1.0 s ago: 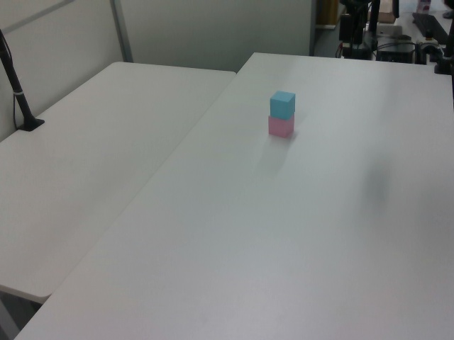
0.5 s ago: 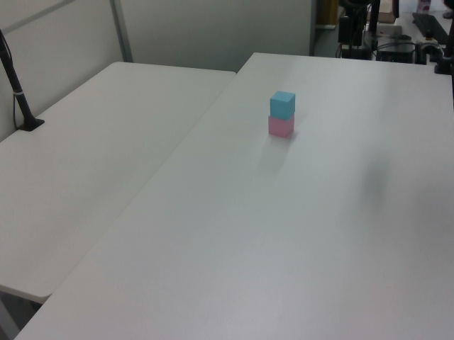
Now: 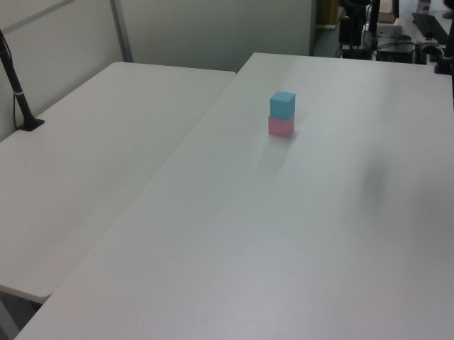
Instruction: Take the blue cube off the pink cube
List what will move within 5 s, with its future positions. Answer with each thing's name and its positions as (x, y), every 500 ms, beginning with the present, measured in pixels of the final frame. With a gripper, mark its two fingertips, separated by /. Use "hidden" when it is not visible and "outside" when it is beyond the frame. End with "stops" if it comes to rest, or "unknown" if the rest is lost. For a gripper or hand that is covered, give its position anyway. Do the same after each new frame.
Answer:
blue cube: (282, 106) (282, 106) (282, 106) (282, 106) (282, 106) (294, 95) (318, 79) (357, 83) (355, 103) (360, 103) (360, 103)
gripper: (356, 46)/(347, 58) (336, 48)/(324, 60) (304, 71)/(293, 85) (289, 89)/(276, 103) (288, 92)/(276, 105) (284, 87)/(277, 95) (321, 68)/(317, 76) (357, 75)/(356, 82) (354, 94)/(353, 102) (363, 89)/(360, 102) (355, 53)/(347, 65)

